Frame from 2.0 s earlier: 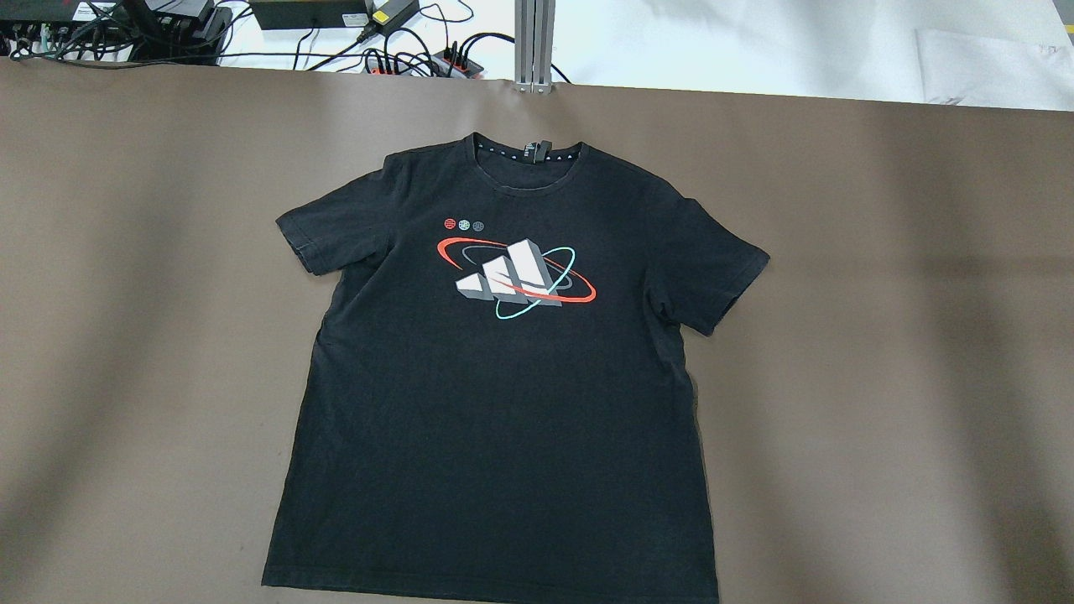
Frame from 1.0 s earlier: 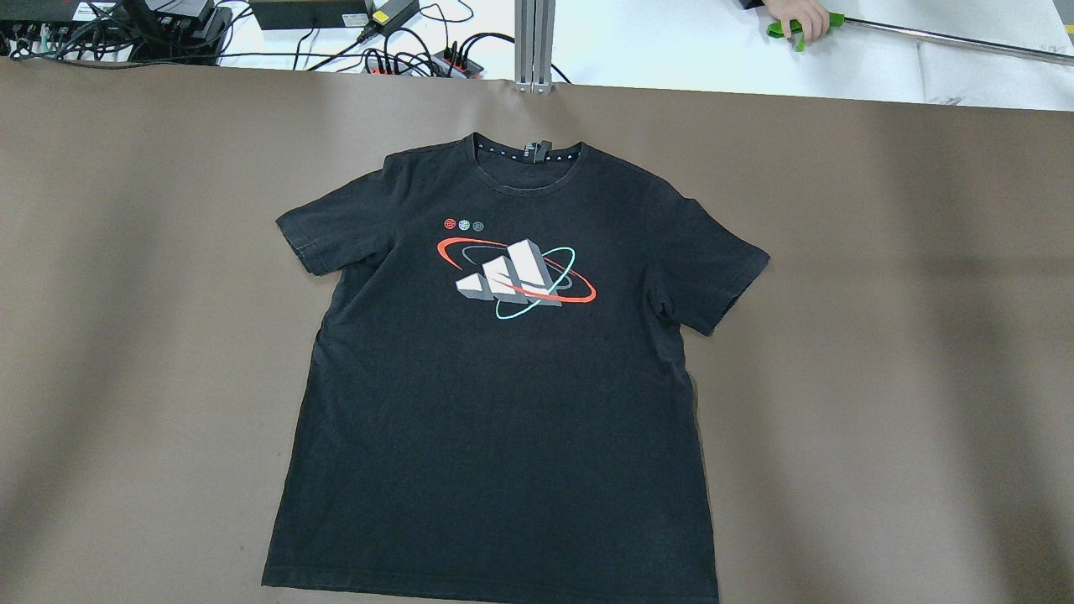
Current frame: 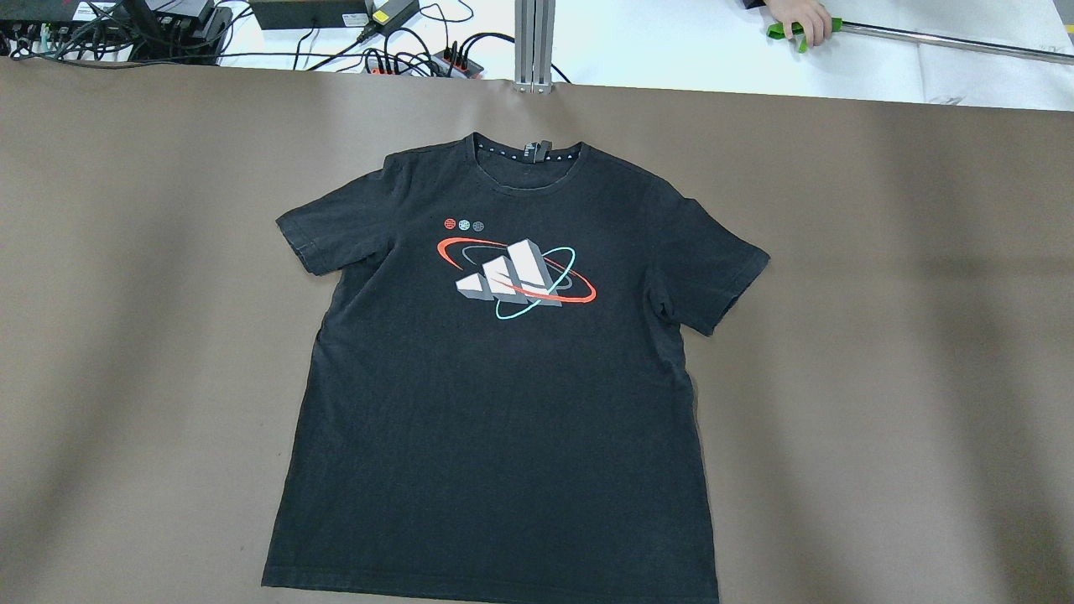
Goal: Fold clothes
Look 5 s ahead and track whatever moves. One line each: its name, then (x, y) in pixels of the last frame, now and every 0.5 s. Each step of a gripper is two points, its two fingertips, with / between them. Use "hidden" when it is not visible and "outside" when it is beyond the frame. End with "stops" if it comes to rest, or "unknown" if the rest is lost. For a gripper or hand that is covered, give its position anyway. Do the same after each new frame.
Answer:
robot's left gripper: outside (35, 99)/(98, 130) (203, 105)/(258, 125) (249, 103)/(299, 119) (255, 101)/(306, 117) (255, 100)/(306, 117) (255, 101)/(306, 117) (258, 96)/(309, 112) stops
robot's right gripper: outside outside (1019, 185)/outside (870, 191)/(925, 185) (785, 225)/(837, 220) (761, 254)/(811, 248) (748, 258)/(798, 252) (744, 263)/(787, 261) (752, 265)/(767, 265) (751, 253)/(753, 253) (710, 219)/(712, 219)

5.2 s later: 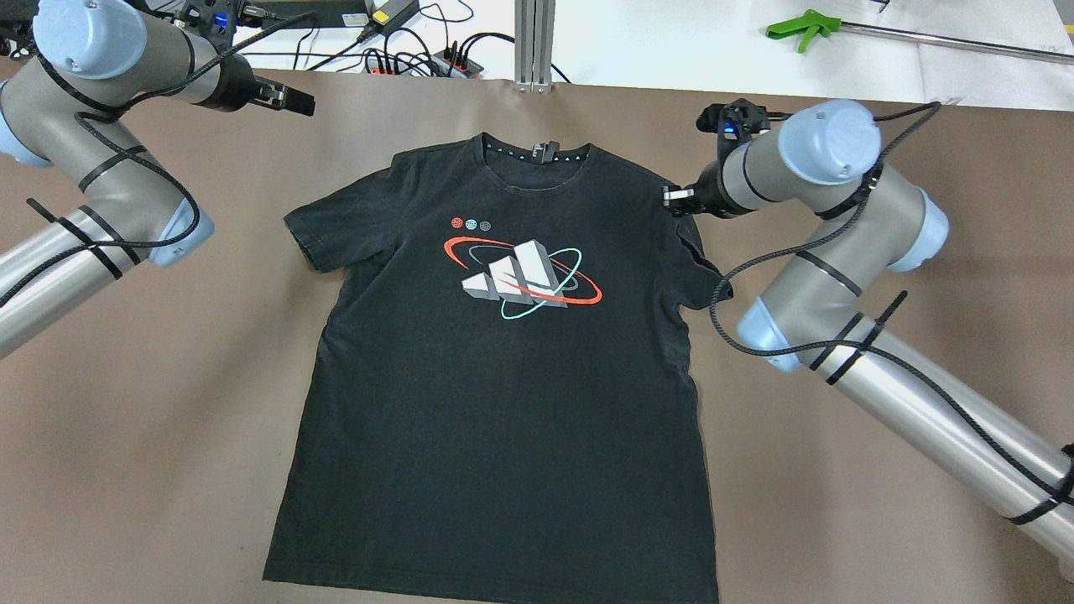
robot's left gripper: (261, 95)/(313, 109) (262, 100)/(313, 114) (264, 101)/(316, 115) (268, 98)/(320, 113) (296, 127)/(346, 139) (295, 178)/(342, 191) (264, 200)/(310, 219) (271, 203)/(315, 222) (289, 211)/(321, 225) (327, 211)/(329, 211) (377, 186)/(379, 187)
robot's right gripper: (673, 212)/(675, 212) (608, 204)/(610, 204) (599, 195)/(601, 195) (586, 196)/(604, 196) (596, 188)/(648, 189) (618, 179)/(671, 183) (630, 186)/(683, 190) (632, 193)/(685, 197) stops

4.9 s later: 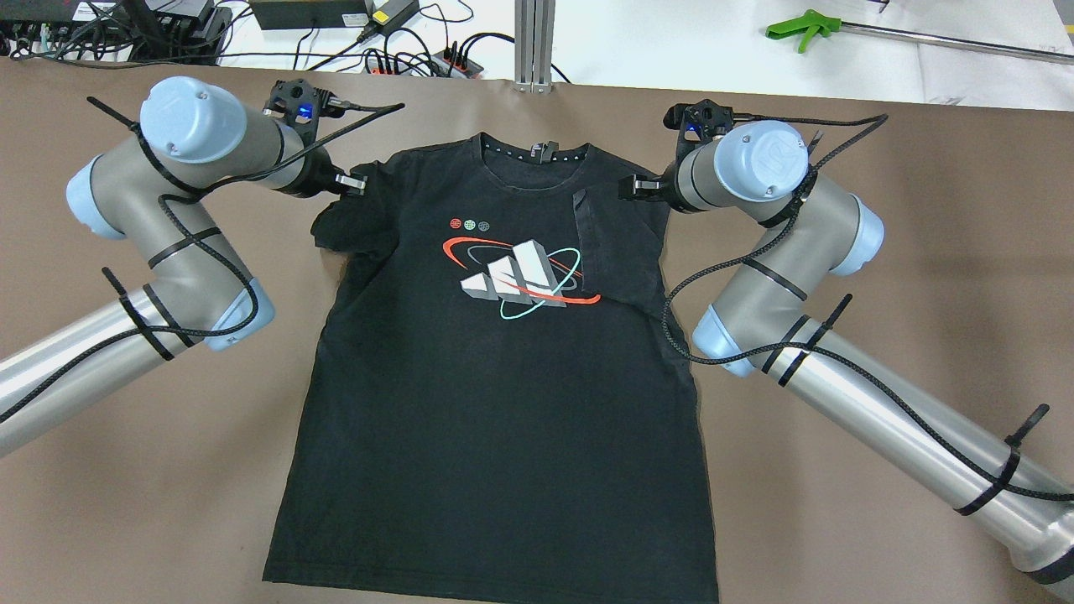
robot's left gripper: (357, 191)/(359, 191) (465, 193)/(467, 193) (481, 187)/(508, 189) (461, 164)/(515, 166) (382, 199)/(435, 198) (288, 289)/(338, 281) (217, 358)/(265, 353) (199, 362)/(249, 357) stops
robot's right gripper: (633, 196)/(687, 199) (637, 198)/(690, 201) (640, 200)/(693, 202) (636, 201)/(689, 204) (668, 265)/(723, 272) (736, 367)/(790, 380) (715, 513)/(767, 522) outside outside outside/(725, 602) (695, 600)/(697, 600)

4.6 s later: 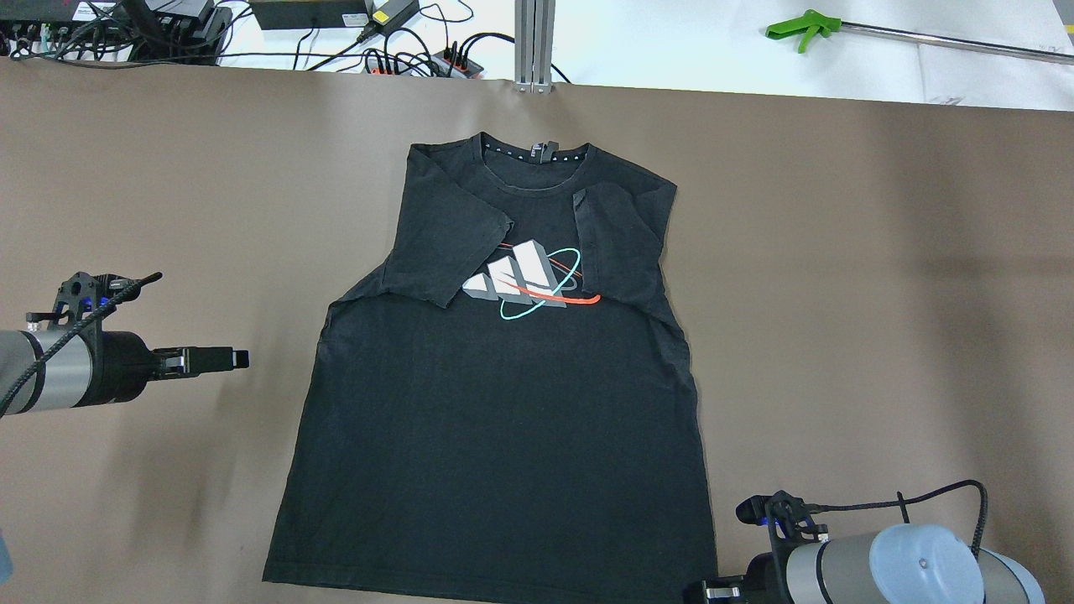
black printed T-shirt: (508, 388) (508, 388) (508, 388) (508, 388) (508, 388) (508, 388) (511, 389) (515, 394) (526, 435) (528, 450) (540, 426)
robot's left gripper: (198, 363)/(248, 359) (202, 366)/(251, 362) (234, 436)/(283, 431) (255, 513)/(307, 511) (258, 551)/(309, 551) (275, 548)/(301, 548) (296, 550)/(297, 550) (309, 546)/(311, 546) (284, 594)/(285, 594) (268, 599)/(268, 599) (337, 428)/(338, 428)
robot's right gripper: (680, 602)/(716, 602) (694, 599)/(695, 599) (686, 596)/(688, 596) (684, 589)/(685, 589) (684, 579)/(685, 579) (683, 577)/(684, 577) (681, 574)/(682, 574) (693, 581)/(695, 581) outside outside (804, 458)/(804, 458)

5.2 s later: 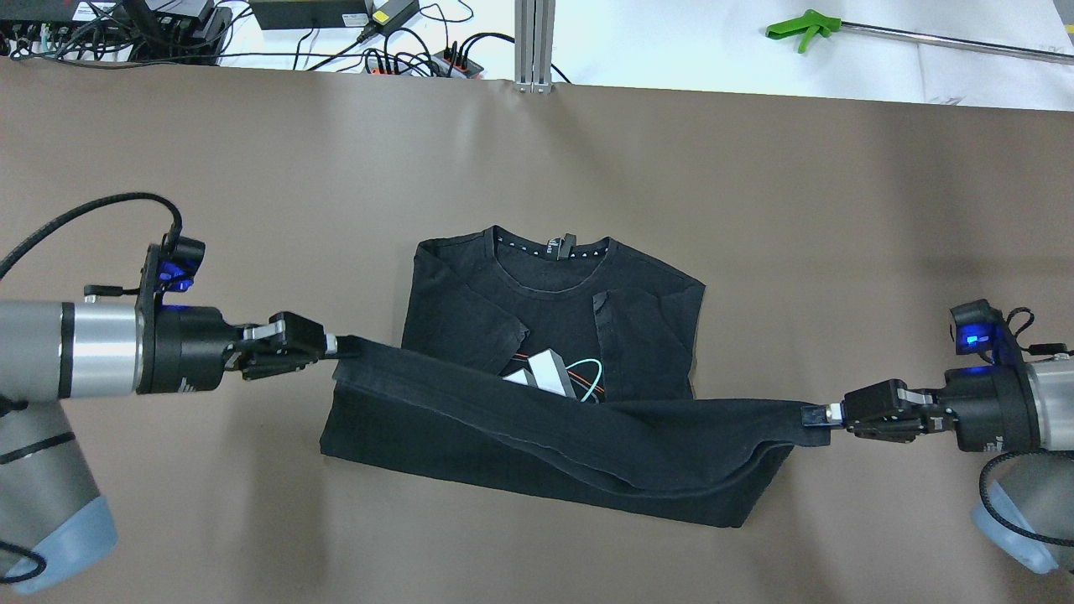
black printed T-shirt: (550, 396) (544, 368) (552, 354) (550, 340) stops
robot's left gripper: (359, 345)/(360, 345) (336, 258)/(337, 257) (348, 239)/(349, 238) (358, 219)/(359, 218) (352, 209)/(353, 208) (372, 194)/(373, 193) (367, 197)/(378, 186) (342, 206)/(376, 176) stops
robot's right gripper: (799, 418)/(799, 419) (777, 351)/(777, 351) (772, 280)/(773, 281) (762, 249)/(763, 250) (768, 249)/(769, 249) (754, 235)/(754, 235) (749, 230)/(759, 240) (747, 232)/(777, 261) (704, 335)/(740, 362) (706, 405)/(746, 433) (695, 423)/(735, 448)

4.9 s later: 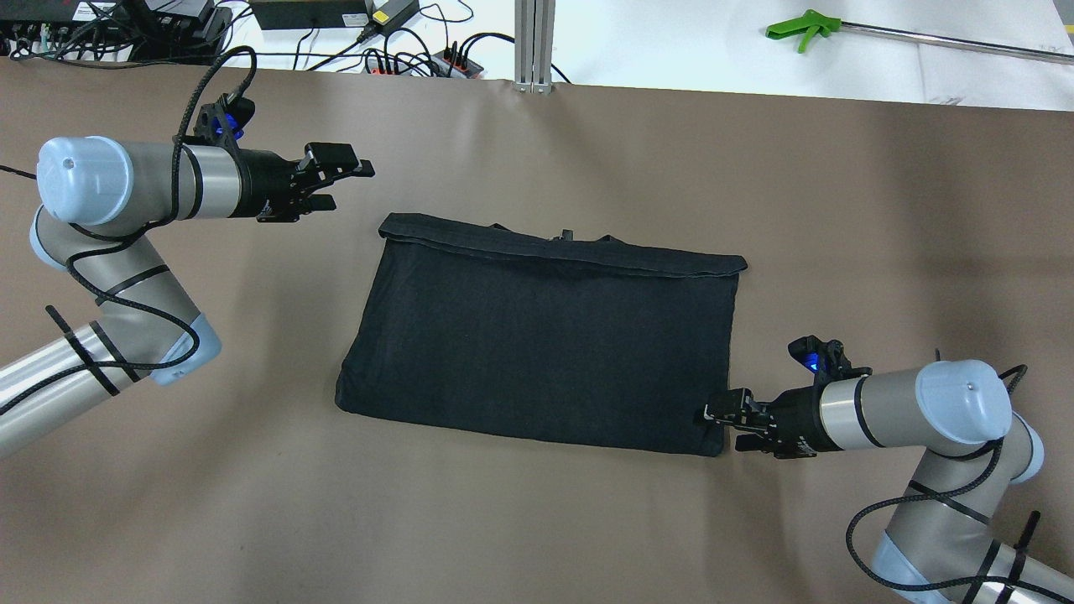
black printed T-shirt: (545, 336) (545, 336) (545, 341) (544, 380) (540, 425) stops
robot's left gripper: (337, 201)/(373, 170) (336, 204)/(371, 174) (338, 205)/(373, 174) (337, 199)/(372, 169) (327, 196)/(363, 166) (330, 202)/(365, 172) (317, 265)/(355, 236) (307, 367)/(348, 346) (317, 396)/(357, 378) (338, 391)/(373, 376) (354, 375)/(366, 370)
robot's right gripper: (697, 420)/(736, 445) (695, 451)/(711, 461) (701, 461)/(703, 462) (664, 524)/(665, 525) outside (617, 594)/outside (662, 460)/(706, 482) (676, 412)/(720, 435) (681, 403)/(725, 427) (687, 396)/(731, 421) (688, 395)/(732, 420)

